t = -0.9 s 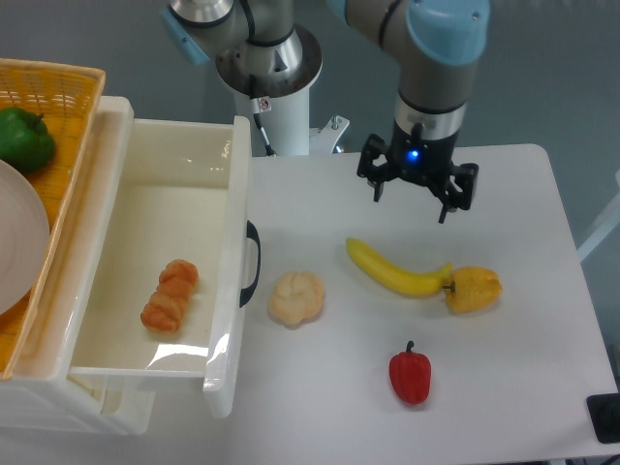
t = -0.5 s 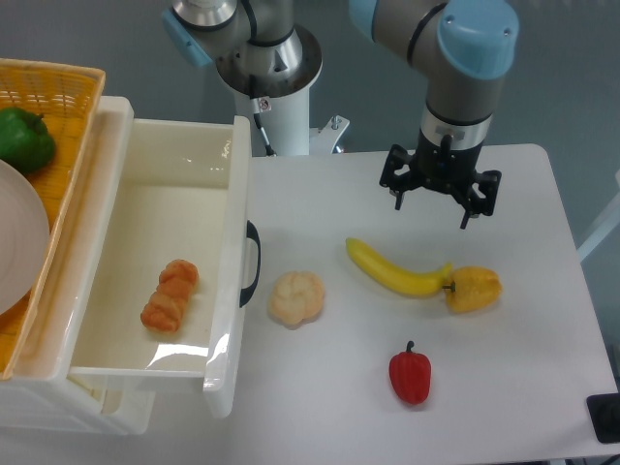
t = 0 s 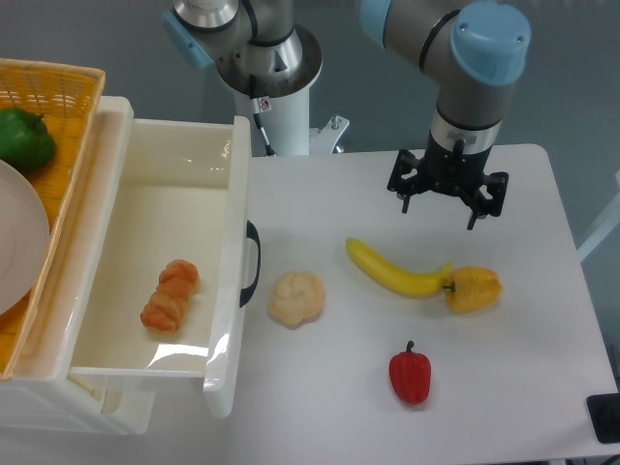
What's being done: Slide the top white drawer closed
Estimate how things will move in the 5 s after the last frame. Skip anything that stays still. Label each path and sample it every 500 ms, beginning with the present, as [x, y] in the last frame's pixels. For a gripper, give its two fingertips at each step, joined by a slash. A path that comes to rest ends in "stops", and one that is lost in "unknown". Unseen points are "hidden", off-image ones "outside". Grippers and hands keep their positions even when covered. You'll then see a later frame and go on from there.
white drawer with black handle: [167, 262] [167, 262] [167, 262] [167, 262] [167, 262] [167, 262] [167, 262] [165, 262] [158, 262] [148, 261] [139, 261]
twisted golden bread roll: [170, 296] [170, 296] [170, 296] [170, 296] [170, 296] [170, 296] [170, 296] [168, 296] [162, 296] [152, 296] [142, 296]
gripper: [466, 225]/[407, 210] [452, 224]/[394, 214] [436, 241]/[379, 239] [404, 268]/[350, 267] [372, 284]/[320, 280] [350, 293]/[298, 288] [336, 298]/[283, 291] [324, 301]/[272, 292] [315, 301]/[262, 293] [308, 301]/[254, 291] [301, 301]/[246, 290]

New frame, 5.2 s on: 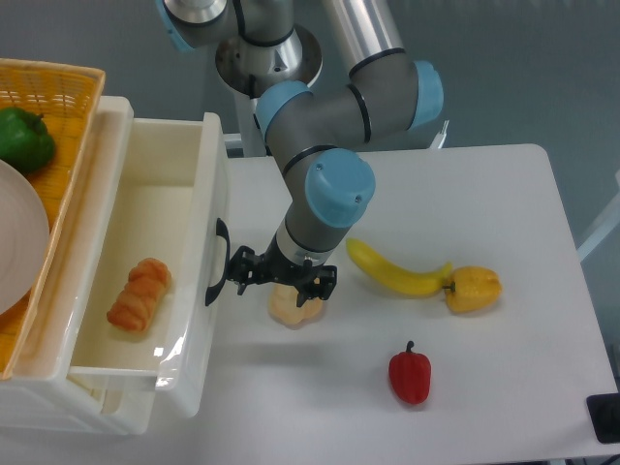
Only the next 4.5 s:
white drawer with black handle: [136, 261] [122, 261] [105, 261] [89, 260] [78, 260] [74, 259] [68, 259] stops
twisted golden bread roll: [139, 295] [125, 295] [108, 295] [92, 294] [81, 294] hidden hidden hidden hidden hidden
gripper: [297, 301]/[243, 290] [286, 302]/[230, 291] [268, 303]/[212, 291] [254, 304]/[198, 291] [243, 304]/[187, 289] [241, 304]/[185, 290] [235, 304]/[178, 289] [230, 304]/[173, 288] [245, 305]/[188, 291] [309, 295]/[250, 284]

